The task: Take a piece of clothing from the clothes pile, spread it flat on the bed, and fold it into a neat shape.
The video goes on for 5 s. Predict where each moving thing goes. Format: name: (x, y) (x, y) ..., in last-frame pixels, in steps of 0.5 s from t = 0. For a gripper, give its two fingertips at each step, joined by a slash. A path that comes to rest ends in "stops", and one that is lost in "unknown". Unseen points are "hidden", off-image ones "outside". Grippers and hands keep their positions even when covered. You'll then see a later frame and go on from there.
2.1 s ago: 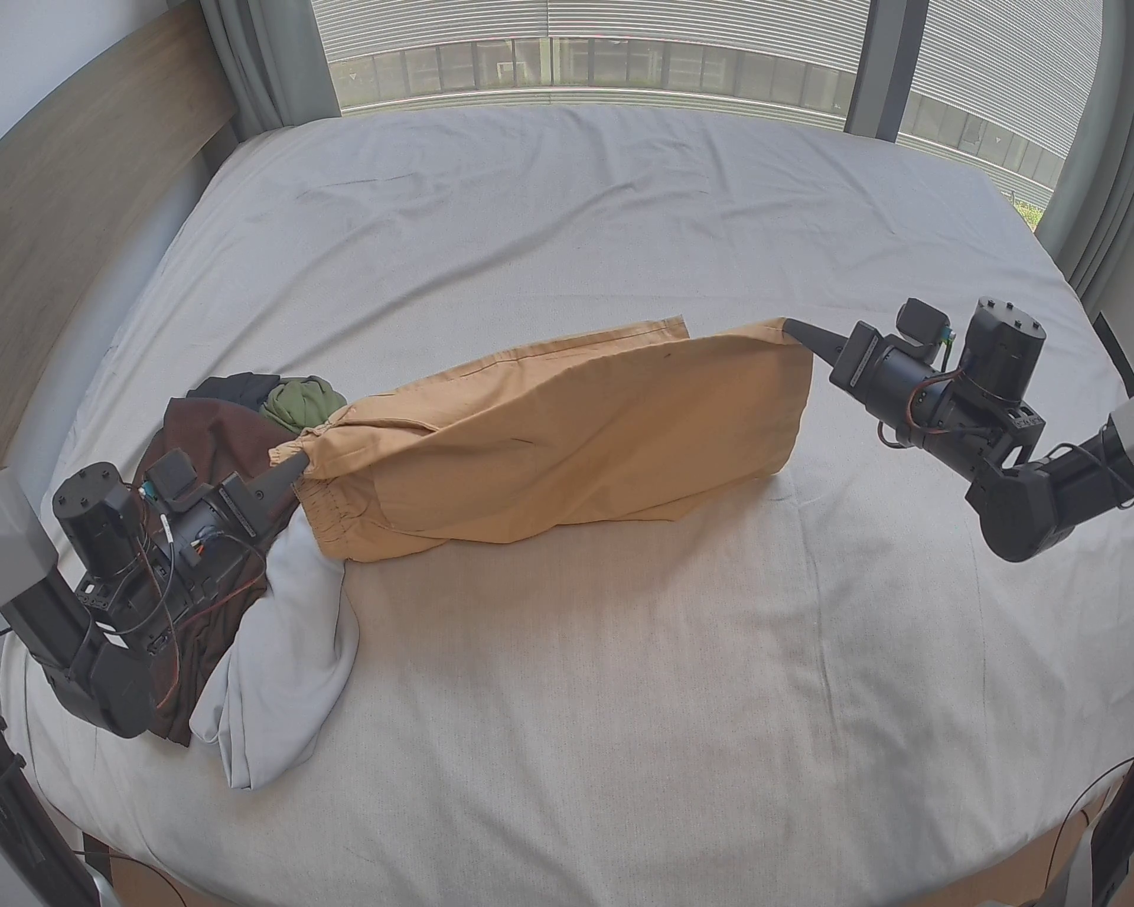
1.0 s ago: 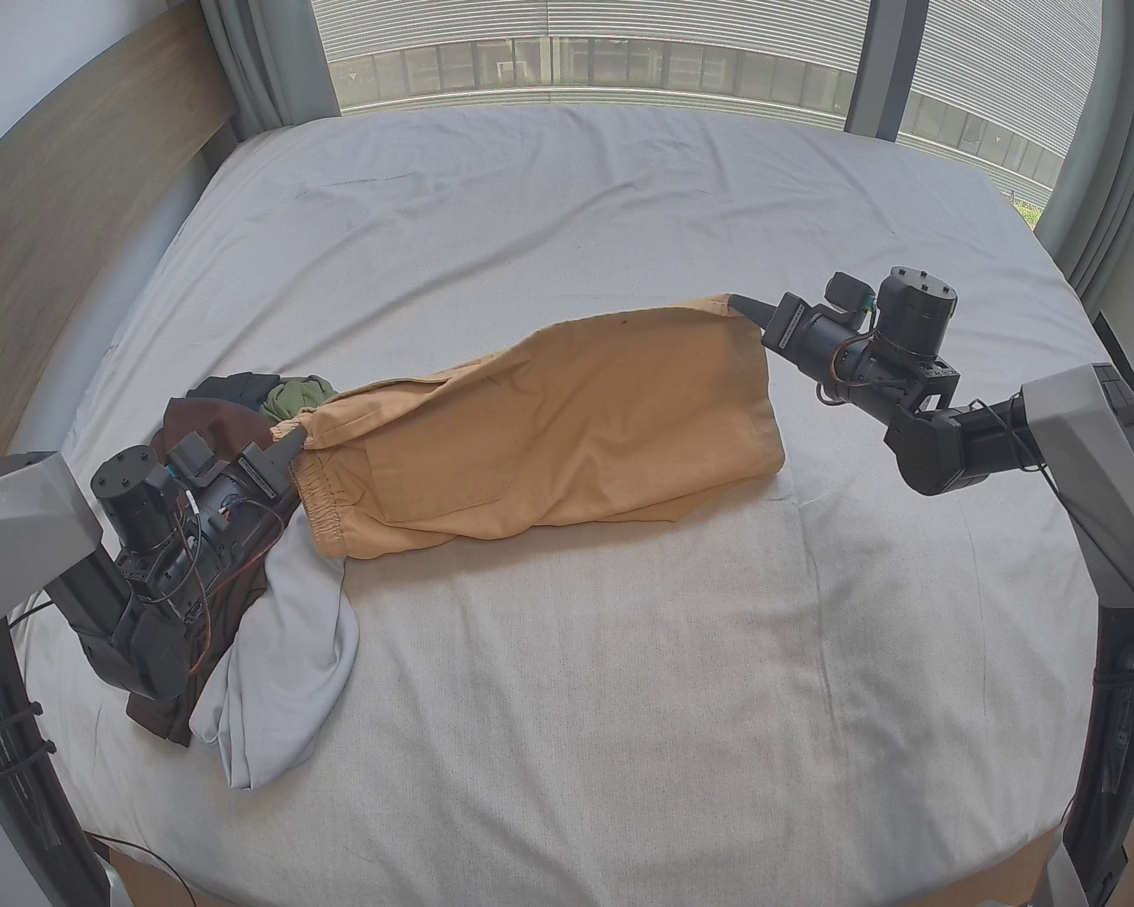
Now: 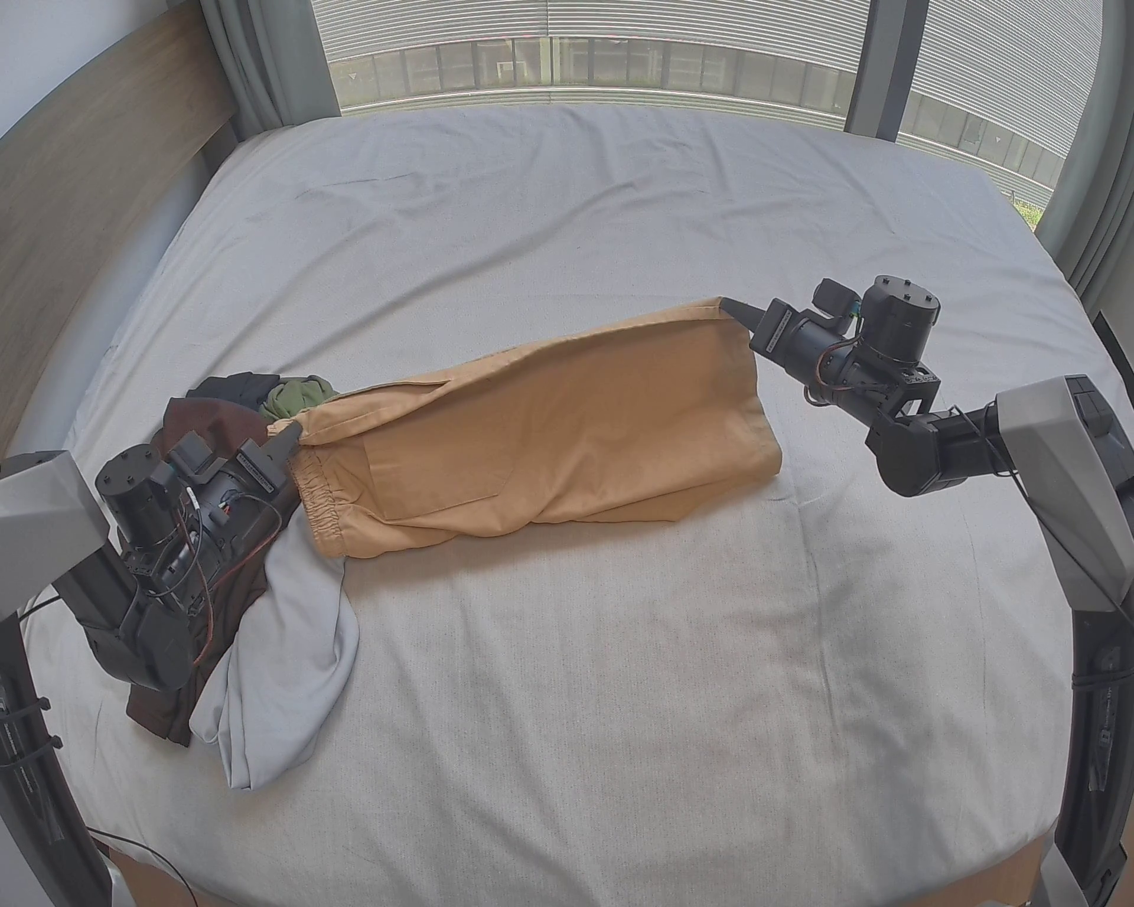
tan shorts: (540, 432) (532, 441) (532, 441) (532, 441) (532, 441) (532, 441) (532, 441) (532, 442) (539, 450) (559, 468) (594, 508)
robot's left gripper: (290, 433)/(296, 428) (261, 427)/(301, 384) (272, 432)/(309, 389) (300, 469)/(341, 438) (313, 491)/(361, 471) stops
robot's right gripper: (727, 299)/(729, 300) (707, 266)/(751, 293) (693, 311)/(744, 341) (688, 407)/(742, 432) (666, 477)/(723, 497) (656, 482)/(713, 501) (634, 443)/(690, 467) (615, 443)/(671, 467) (633, 469)/(637, 471) (657, 467)/(662, 468) (703, 527)/(709, 528)

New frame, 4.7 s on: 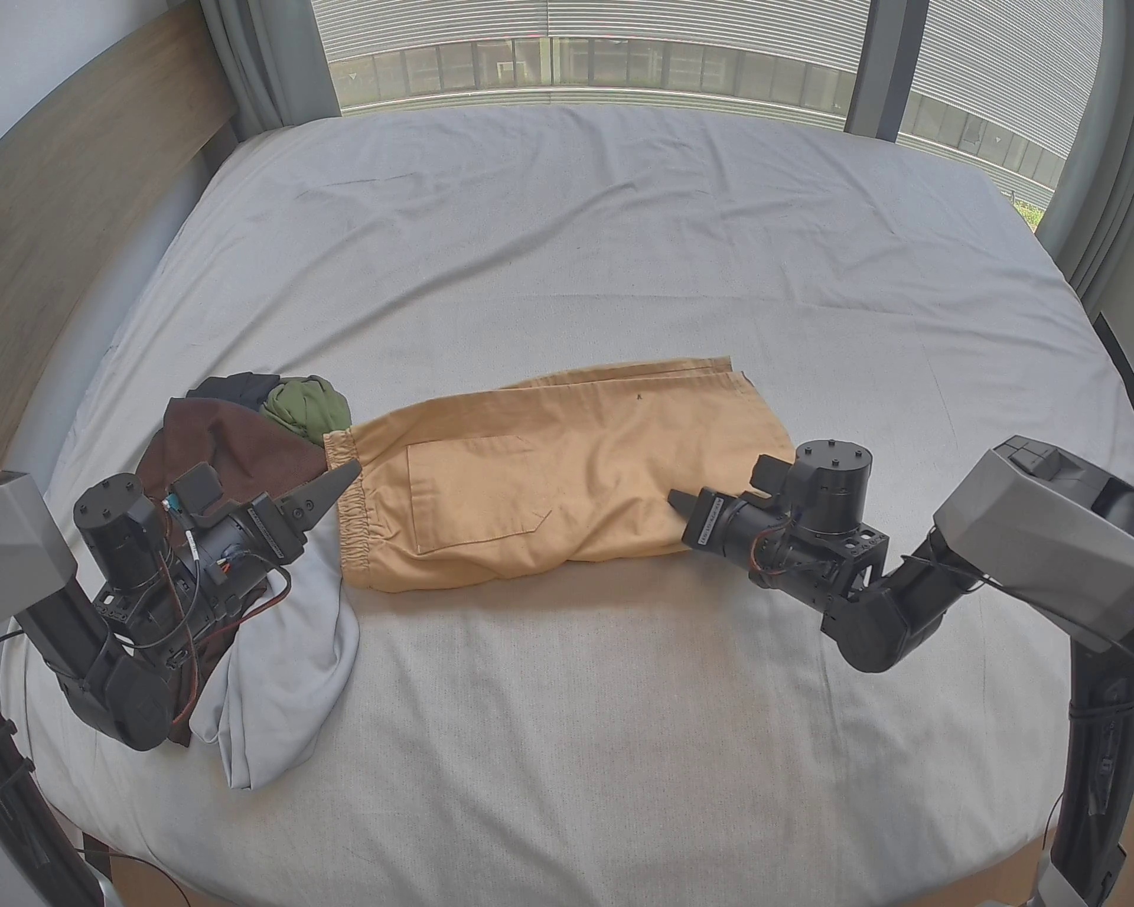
tan shorts: (567, 475) (611, 530) (639, 570) (646, 582) stops
robot's left gripper: (308, 486)/(355, 466) (310, 487)/(357, 467) (311, 488)/(358, 468) (315, 492)/(363, 473) (325, 507)/(373, 489) (351, 569)/(403, 555) (379, 620)/(433, 608) (402, 653)/(457, 641) (435, 654)/(492, 639) (437, 614)/(491, 587) (446, 606)/(479, 589)
robot's right gripper: (673, 487)/(678, 489) (726, 558)/(731, 558) (765, 614)/(770, 614) (747, 638)/(785, 637) (672, 742)/(742, 719) (594, 706)/(659, 670) (677, 571)/(722, 561) (727, 540)/(765, 537) (724, 542)/(763, 538) (719, 552)/(758, 546) (716, 556)/(756, 550)

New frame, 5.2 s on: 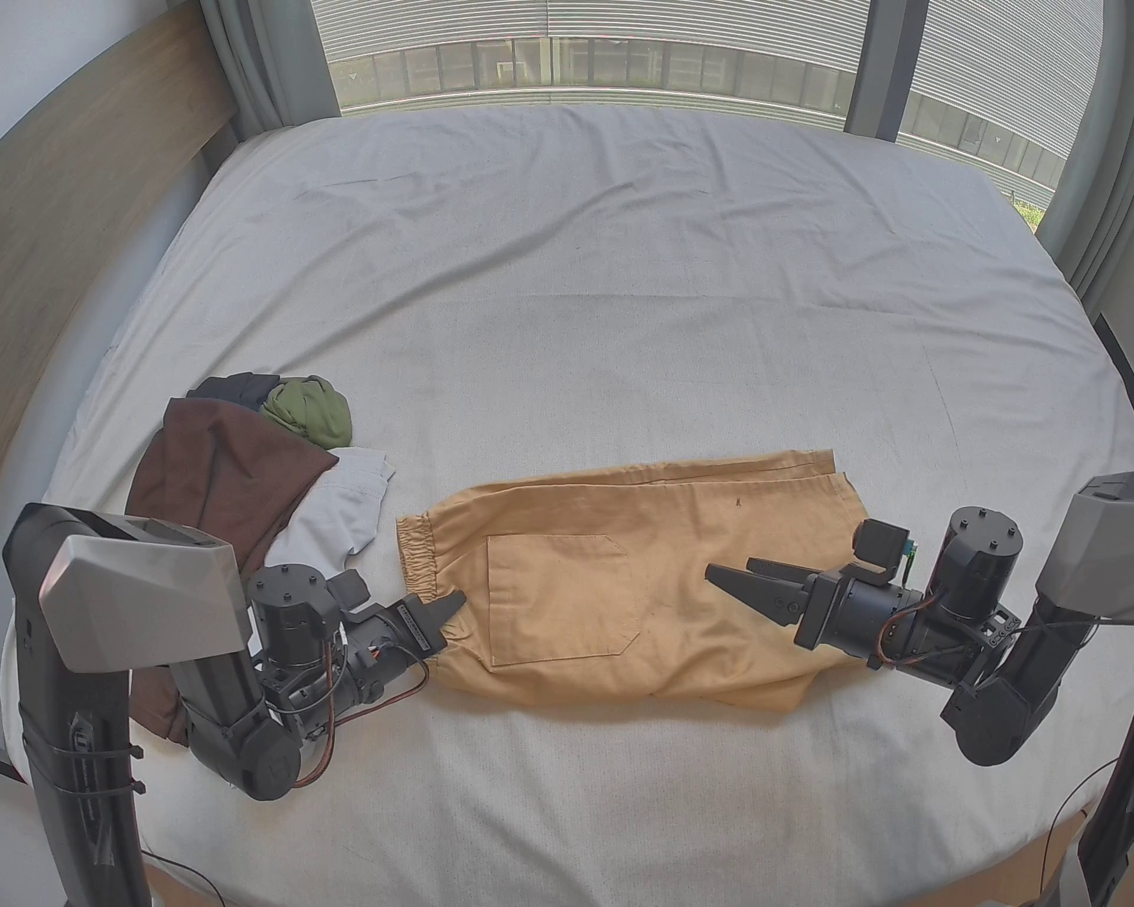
tan shorts: (645, 585) (610, 592) (561, 601) (569, 604) (607, 601) (638, 597) (657, 594) (667, 592) (673, 595) stops
robot's left gripper: (456, 599)/(461, 596) (409, 597)/(416, 593) (342, 597)/(347, 593) (384, 599)/(389, 596) (471, 580)/(477, 578) (542, 570)/(549, 568) (600, 555)/(608, 554) (662, 553)/(670, 551) (674, 563)/(682, 561) (664, 563)/(730, 546) (626, 577)/(692, 561)
robot's right gripper: (712, 564)/(753, 557) (687, 604)/(732, 588) (665, 635)/(712, 614) (658, 640)/(705, 618) (676, 611)/(721, 590) (702, 563)/(745, 545) (721, 522)/(762, 510) (730, 503)/(769, 495) (741, 485)/(778, 479) (742, 482)/(780, 477) (749, 500)/(788, 495)

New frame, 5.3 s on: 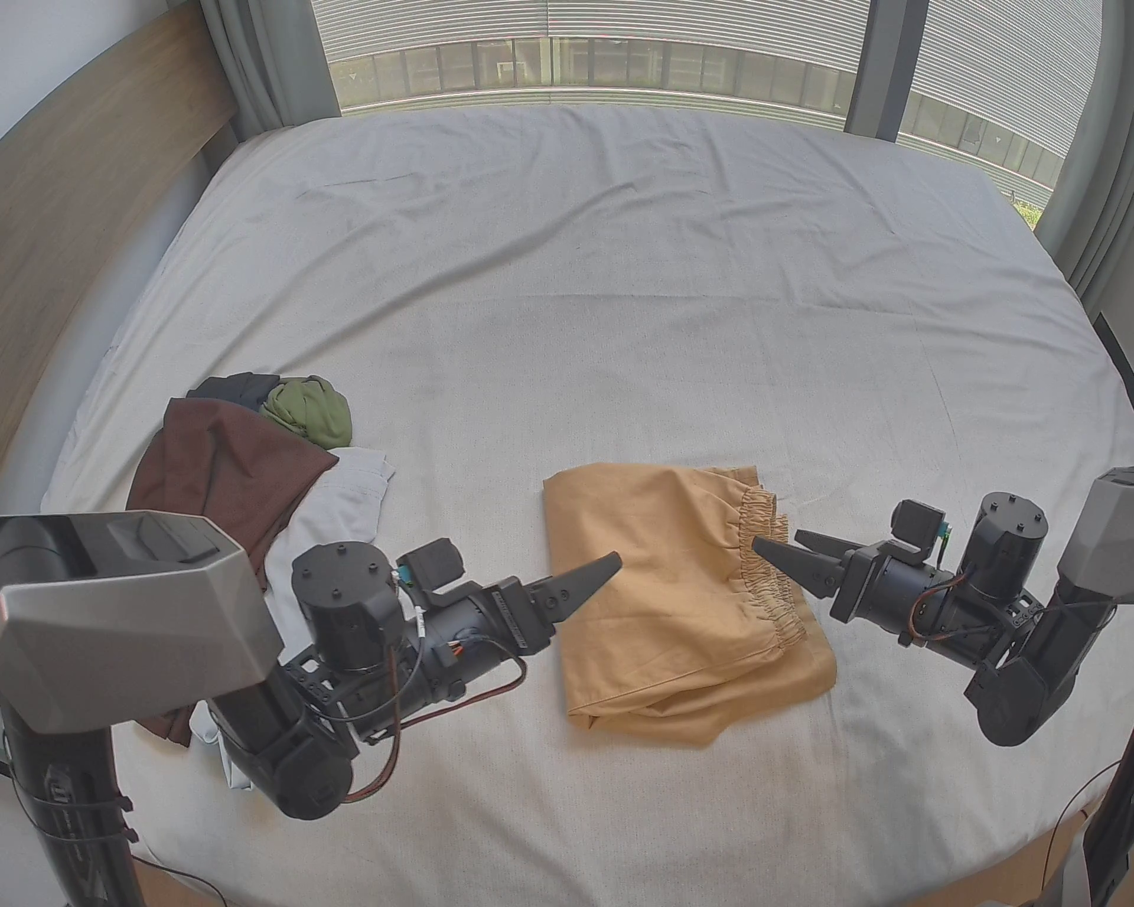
robot's left gripper: (554, 579)/(616, 560) (449, 560)/(510, 544) (441, 563)/(502, 548) (440, 566)/(501, 551) (441, 568)/(502, 552) (442, 572)/(503, 557) stops
robot's right gripper: (758, 536)/(800, 529) (754, 621)/(802, 606) (743, 647)/(792, 631) (743, 634)/(789, 622) (769, 601)/(776, 600) (789, 608)/(796, 607) (798, 615)/(807, 613) (776, 641)/(829, 626) (769, 656)/(821, 645) (757, 602)/(796, 609) (727, 628)/(764, 633)

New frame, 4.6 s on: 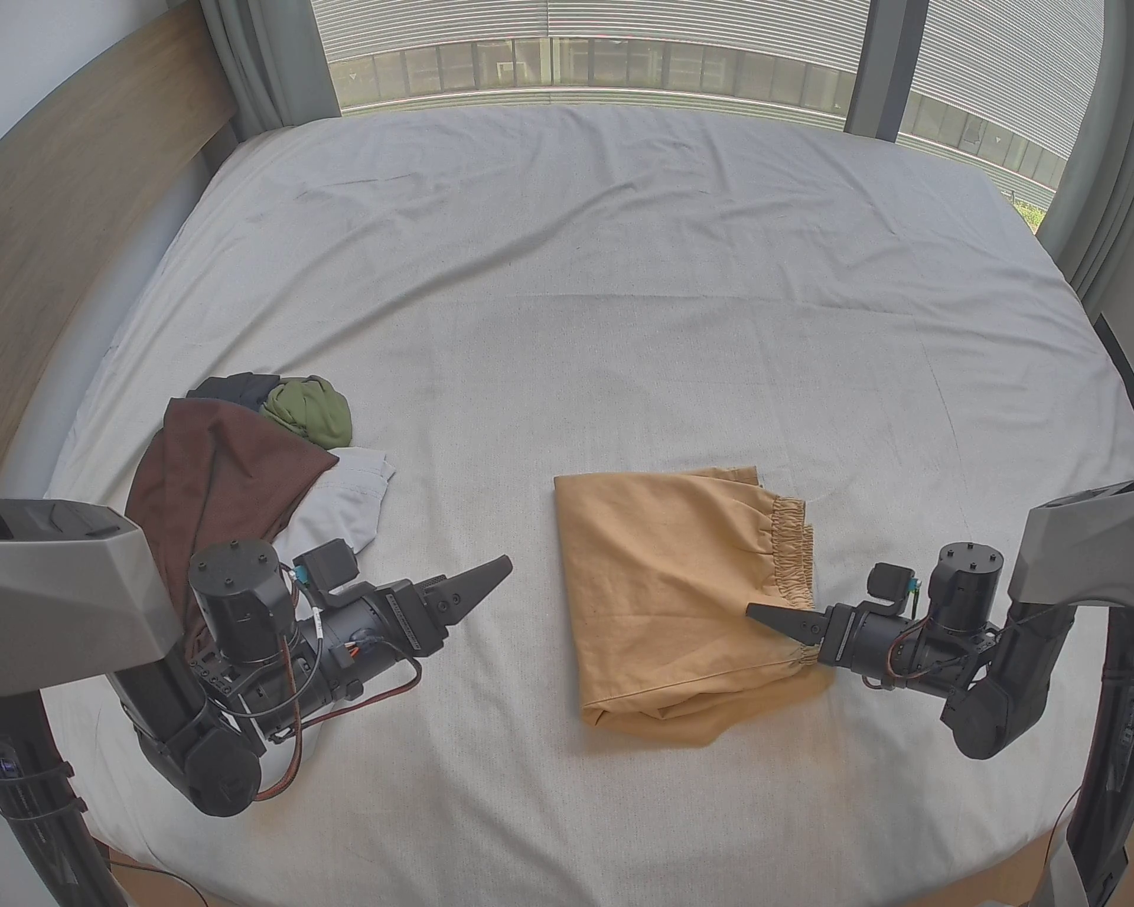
tan shorts: (689, 604) (682, 605) (675, 606) (662, 571) (646, 512) (630, 453) (624, 425) (619, 405) (615, 384) (625, 408) (636, 432)
robot's left gripper: (445, 578)/(506, 564) (444, 578)/(505, 564) (442, 576)/(503, 562) (437, 571)/(498, 555) (426, 561)/(486, 544) stops
robot's right gripper: (751, 604)/(788, 612) (726, 627)/(762, 632) (728, 635)/(742, 637) (691, 603)/(698, 603) (675, 497)/(681, 499) (671, 401)/(676, 406) (655, 341)/(660, 348) (642, 309)/(647, 315) (647, 337)/(653, 343) (680, 426)/(687, 430) (683, 431)/(696, 438)

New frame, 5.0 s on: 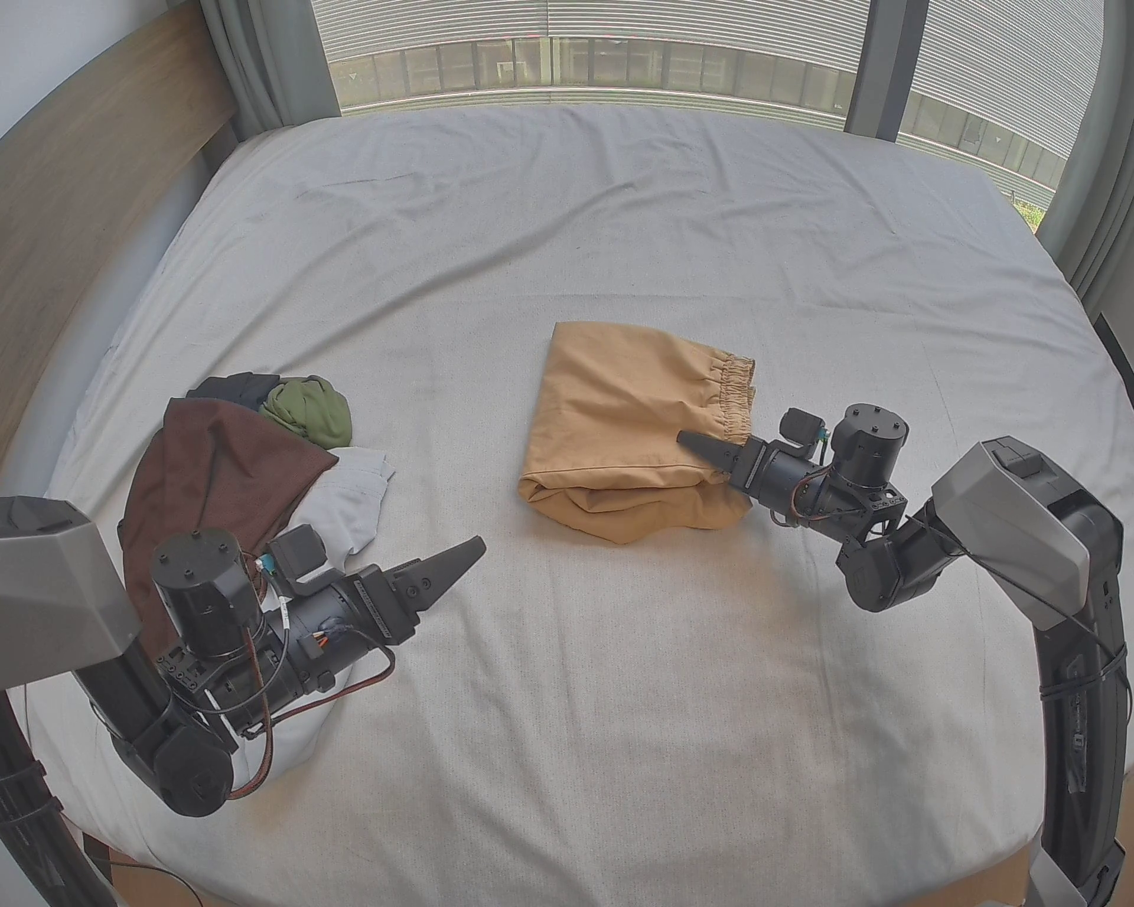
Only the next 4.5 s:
robot's left gripper: (420, 562)/(479, 545) (420, 561)/(479, 544) (420, 560)/(479, 543) (417, 557)/(477, 541) (393, 504)/(448, 484) (320, 519)/(357, 527) (210, 602)/(246, 665) (117, 722)/(150, 817) (73, 748)/(142, 823) (46, 757)/(124, 799)
robot's right gripper: (683, 431)/(696, 438) (724, 390)/(756, 408) (663, 359)/(700, 375) (637, 441)/(678, 447) (653, 418)/(697, 422) (799, 370)/(831, 371) (1058, 468)/(1066, 437) (1108, 725)/(1124, 640) (1100, 724)/outside (1083, 744)/outside

